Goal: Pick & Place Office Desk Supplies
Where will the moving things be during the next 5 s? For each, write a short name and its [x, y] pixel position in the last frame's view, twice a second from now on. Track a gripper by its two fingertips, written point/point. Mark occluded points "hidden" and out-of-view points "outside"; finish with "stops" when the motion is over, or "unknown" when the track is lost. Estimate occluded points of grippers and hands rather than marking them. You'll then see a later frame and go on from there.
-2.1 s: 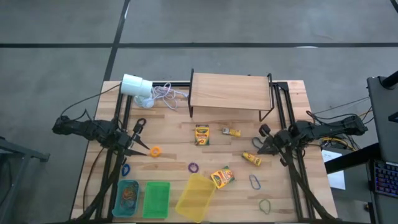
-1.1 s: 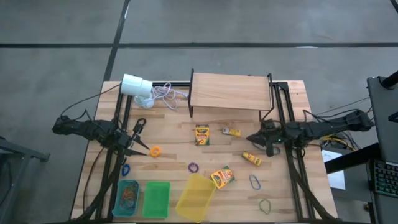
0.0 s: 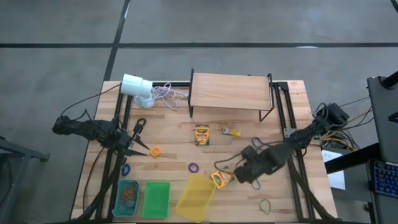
small light blue rubber band: [255, 182] hidden hidden hidden hidden hidden [238, 161] [226, 158] [206, 158] [188, 153] [178, 153]
robot's right gripper: [246, 169]/[246, 169] [249, 183]/[254, 181] [250, 184]/[254, 182] [249, 184]/[252, 183] [250, 183]/[251, 183] [251, 183]/[251, 183] [243, 168]/[243, 168] [224, 159]/[224, 159] [205, 160]/[205, 160] [187, 155]/[187, 155] [178, 149]/[178, 149]

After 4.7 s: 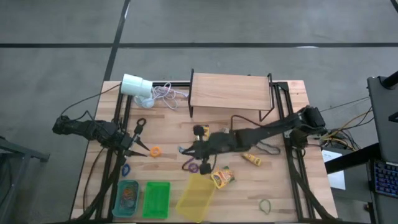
small light blue rubber band: [182, 150] [176, 155] [171, 160] [170, 162] stops
robot's right gripper: [183, 152]/[183, 152] [175, 151]/[175, 151] [167, 160]/[167, 160] [169, 162]/[169, 162] [171, 162]/[171, 162] [172, 163]/[170, 160] [175, 153]/[174, 149] [182, 144]/[182, 141] [181, 144]/[180, 140] [178, 142]/[177, 139] [176, 140]/[176, 138]

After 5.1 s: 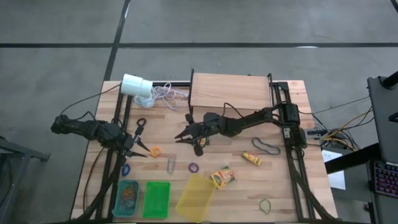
small light blue rubber band: [170, 166] [170, 166] [170, 166] [170, 166] [170, 166] [170, 166] [170, 166] [170, 165] [167, 165] [160, 168] [154, 170]
robot's left gripper: [150, 152]/[147, 157] [150, 152]/[147, 157] [151, 147]/[149, 152] [159, 147]/[158, 153] [167, 151]/[166, 156] [171, 151]/[170, 160] [172, 155]/[170, 163] [172, 157]/[171, 160] [171, 159]/[171, 160] [166, 156]/[166, 156] [153, 161]/[153, 161]

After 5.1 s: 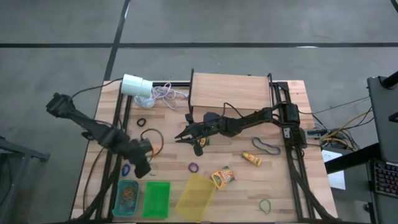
small light blue rubber band: [153, 170] [134, 186] [129, 196] [130, 199] stops
robot's left gripper: [148, 165]/[148, 165] [121, 189]/[121, 189] [119, 195]/[119, 195] [122, 194]/[122, 194] [124, 191]/[124, 192] [123, 191]/[127, 194] [123, 192]/[127, 196] [134, 179]/[137, 183] [161, 154]/[161, 161] [171, 140]/[171, 147] [174, 140]/[174, 147]

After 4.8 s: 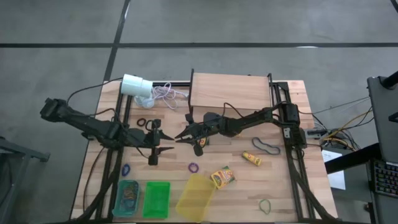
robot's right gripper: [176, 140]/[175, 138] [176, 140]/[175, 138] [176, 140]/[175, 138] [176, 141]/[176, 138] [176, 141]/[176, 138] [183, 141]/[182, 138] [224, 132]/[225, 130] [232, 136]/[233, 134] [232, 136]/[233, 134] [239, 138]/[240, 136] [251, 145]/[253, 143]

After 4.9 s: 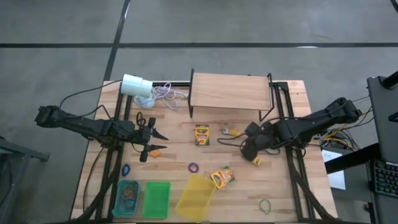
large teal rubber band: [266, 146] [266, 146] hidden hidden hidden [213, 144] [203, 146] [187, 148] [179, 149] [174, 150] [168, 150]
robot's right gripper: [249, 143]/[251, 141] [257, 147]/[260, 145] [256, 149]/[259, 146] [257, 149]/[259, 148] [249, 146]/[249, 146] [219, 135]/[219, 135] [193, 141]/[193, 141] [184, 149]/[184, 149] [178, 154]/[178, 154] [169, 156]/[169, 156] [166, 153]/[166, 152]

